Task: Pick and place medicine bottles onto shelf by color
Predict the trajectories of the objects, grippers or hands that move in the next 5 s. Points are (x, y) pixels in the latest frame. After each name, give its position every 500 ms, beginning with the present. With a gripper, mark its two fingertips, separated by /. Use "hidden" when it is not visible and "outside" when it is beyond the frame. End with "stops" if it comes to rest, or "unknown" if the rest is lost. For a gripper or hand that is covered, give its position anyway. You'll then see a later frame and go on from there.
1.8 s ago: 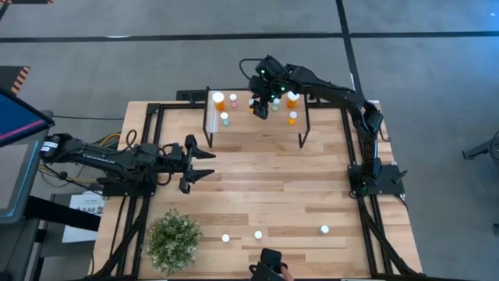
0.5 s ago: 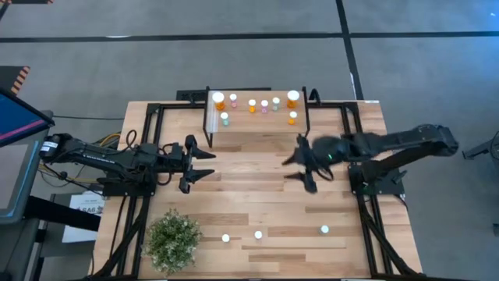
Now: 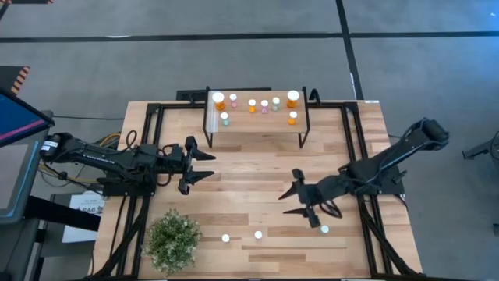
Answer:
pink medicine bottle: (258, 234) (258, 234) (258, 234) (258, 234) (258, 234) (258, 234) (258, 234) (258, 234) (259, 233) (256, 196) (254, 158)
robot's left gripper: (216, 159)/(215, 172) (216, 160)/(214, 174) (222, 169)/(219, 183) (236, 198)/(231, 211) (247, 213)/(242, 226) (255, 224)/(249, 237) (261, 226)/(256, 241) (260, 228)/(256, 240) (261, 231)/(258, 238) (263, 226)/(261, 230) (257, 156)/(258, 162)
robot's right gripper: (283, 212)/(279, 198) (277, 216)/(273, 201) (278, 218)/(274, 203) (287, 218)/(283, 203) (288, 218)/(283, 203) (287, 217)/(283, 202) (288, 218)/(283, 202) (288, 218)/(283, 202) (288, 218)/(283, 202) (288, 216)/(284, 201) (296, 211)/(293, 195)

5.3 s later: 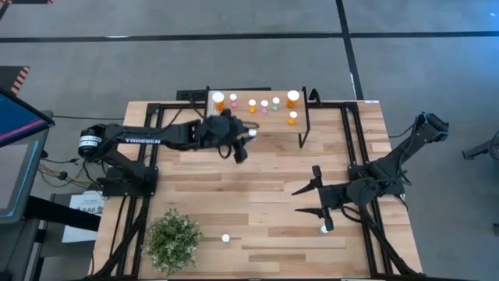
pink medicine bottle: (253, 135) (245, 119) stops
robot's left gripper: (252, 132)/(254, 137) (244, 116)/(246, 120) (243, 113)/(245, 117) (243, 114)/(246, 118) (243, 114)/(246, 118) (243, 114)/(246, 120) (243, 113)/(247, 120) (243, 110)/(247, 117) (240, 114)/(243, 123) (239, 130)/(240, 140) (234, 135)/(235, 145)

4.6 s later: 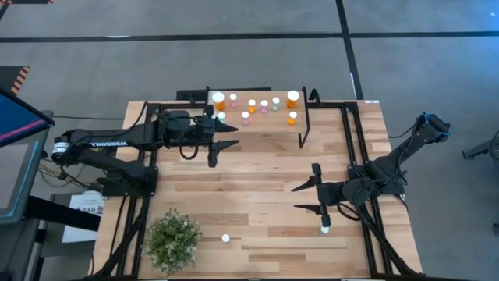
robot's left gripper: (238, 130)/(239, 140) (231, 131)/(232, 142) (224, 140)/(225, 151) (216, 141)/(217, 152) (217, 142)/(217, 152) stops
robot's right gripper: (294, 206)/(292, 190) (294, 204)/(292, 189) (294, 204)/(292, 189) (295, 208)/(292, 192) (309, 212)/(307, 198) (321, 227)/(319, 214) (325, 235)/(324, 222) (325, 234)/(325, 221) (325, 233)/(325, 222) (324, 231)/(324, 224) (306, 221)/(305, 213)

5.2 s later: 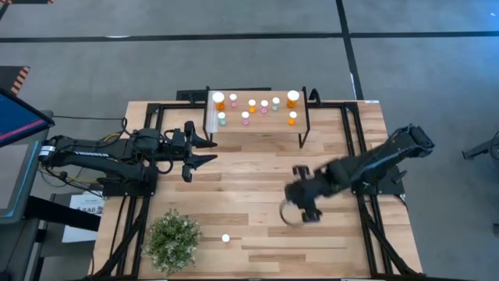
robot's left gripper: (218, 145)/(218, 155) (218, 145)/(218, 155) (218, 145)/(218, 155) (218, 145)/(218, 155) (218, 145)/(218, 155) (218, 145)/(218, 154) (218, 148)/(218, 157) (224, 158)/(223, 168) stops
robot's right gripper: (294, 205)/(293, 196) (278, 145)/(278, 137) (282, 120)/(284, 113) (281, 123)/(282, 116) (280, 123)/(282, 114) (280, 118)/(283, 108) (282, 133)/(284, 121) (271, 199)/(268, 184) (253, 228)/(249, 214) (232, 244)/(228, 230) (227, 248)/(222, 230)

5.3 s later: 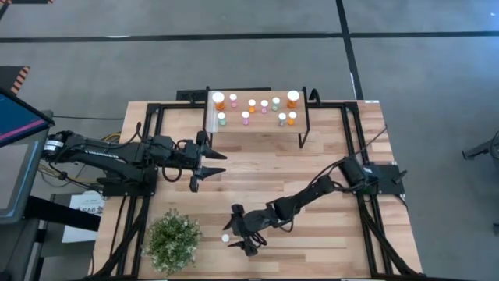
small orange medicine bottle: (225, 238) (225, 238) (225, 236) (227, 227) (241, 191) (256, 154) (265, 129) (265, 127) (265, 124) stops
robot's right gripper: (228, 247)/(223, 230) (227, 246)/(223, 232) (225, 240)/(224, 233) (224, 237)/(223, 231) (234, 209)/(233, 203) (257, 147)/(260, 142) (263, 127)/(267, 123) (264, 123)/(267, 119) (263, 123)/(267, 119) stops

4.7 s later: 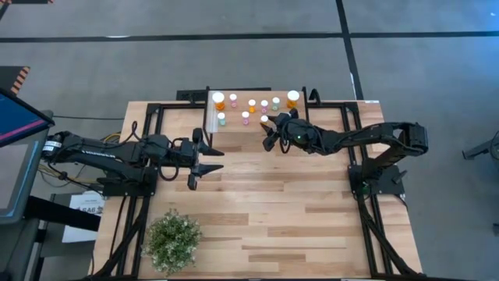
robot's left gripper: (224, 155)/(224, 166) (224, 156)/(224, 167) (224, 155)/(224, 165) (220, 153)/(220, 164) (198, 150)/(197, 161) (186, 147)/(185, 157) (187, 156)/(187, 159) (192, 164)/(192, 164) (195, 169)/(195, 169) stops
robot's right gripper: (260, 123)/(266, 117) (259, 122)/(266, 115) (261, 122)/(268, 115) (271, 125)/(277, 116) (296, 147)/(297, 141) (315, 154)/(315, 153) (316, 161)/(316, 161) (313, 166)/(313, 166) stops

